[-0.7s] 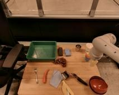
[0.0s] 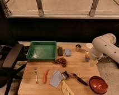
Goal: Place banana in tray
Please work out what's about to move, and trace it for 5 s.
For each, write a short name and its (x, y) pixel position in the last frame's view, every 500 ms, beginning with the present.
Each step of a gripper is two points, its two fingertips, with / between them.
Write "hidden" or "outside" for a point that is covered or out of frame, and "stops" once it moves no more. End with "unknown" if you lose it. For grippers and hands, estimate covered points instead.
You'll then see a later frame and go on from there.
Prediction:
robot's right gripper: (91, 66)/(88, 56) (91, 66)/(88, 56) (91, 66)/(88, 56) (90, 69)/(85, 58) (88, 76)/(77, 67) (85, 79)/(73, 72) (79, 81)/(67, 76) (70, 85)/(59, 83) (70, 87)/(58, 86) (70, 89)/(59, 88) (67, 89)/(63, 89)

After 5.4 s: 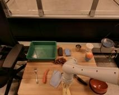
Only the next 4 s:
yellow banana: (66, 90) (64, 81) (60, 71) (56, 64) (53, 59) (50, 54) (48, 51) (48, 51) (49, 52)
robot's right gripper: (65, 88)/(64, 88) (63, 78)/(62, 78) (58, 66)/(58, 66) (57, 64)/(56, 63) (55, 62)/(55, 61) (51, 54)/(50, 53) (47, 49)/(46, 49) (51, 51)/(43, 49) (53, 52)/(44, 48)

